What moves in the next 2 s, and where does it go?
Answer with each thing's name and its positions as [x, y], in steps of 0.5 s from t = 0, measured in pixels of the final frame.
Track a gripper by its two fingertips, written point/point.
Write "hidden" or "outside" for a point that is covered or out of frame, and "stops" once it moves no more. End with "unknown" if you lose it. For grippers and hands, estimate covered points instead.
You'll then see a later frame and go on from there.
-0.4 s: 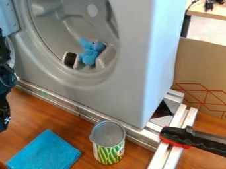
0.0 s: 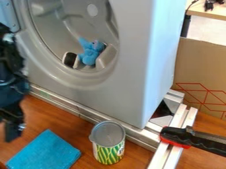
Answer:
blue cloth: [44, 157] [43, 155] [34, 144] [25, 133] [19, 126]
black robot gripper: [12, 140]/[0, 129] [40, 153]/[23, 143] [34, 146]/[17, 136] [27, 139]/[10, 130] [24, 134]/[6, 126]

